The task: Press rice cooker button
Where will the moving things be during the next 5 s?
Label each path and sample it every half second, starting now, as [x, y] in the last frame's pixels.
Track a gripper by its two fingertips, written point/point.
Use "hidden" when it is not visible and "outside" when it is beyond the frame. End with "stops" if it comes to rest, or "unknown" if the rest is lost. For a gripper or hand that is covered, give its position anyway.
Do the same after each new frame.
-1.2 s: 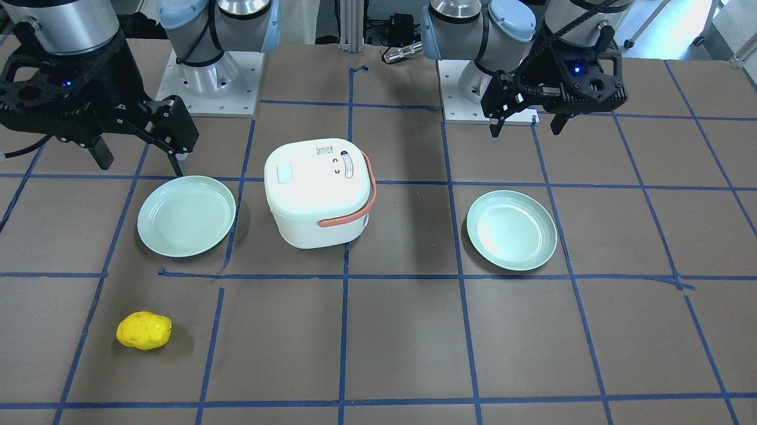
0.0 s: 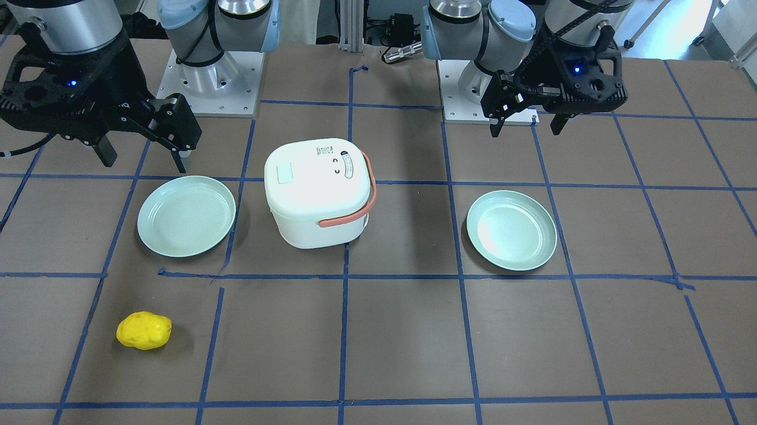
robot's right gripper: [182, 169]/[114, 162] [182, 168]/[115, 161] [183, 168]/[115, 161] [195, 168]/[129, 162] [259, 166]/[205, 161] [270, 163]/[262, 163] [281, 165]/[280, 165] [284, 174]/[283, 174] stops

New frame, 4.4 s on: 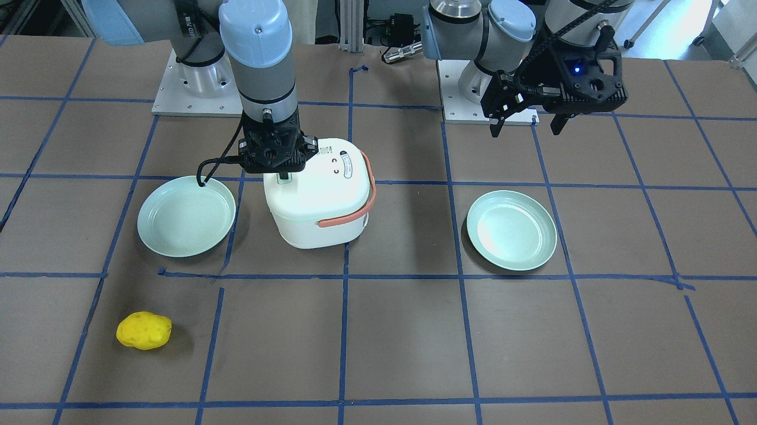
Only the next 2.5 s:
white rice cooker lid: [317, 177] [317, 177] [317, 177] [325, 170] [340, 156] [356, 142]
robot's right gripper: [282, 176]/[282, 176] [283, 176]/[283, 176] [284, 175]/[283, 175] [282, 176]/[276, 176] [264, 173]/[214, 170] [195, 174]/[128, 168]

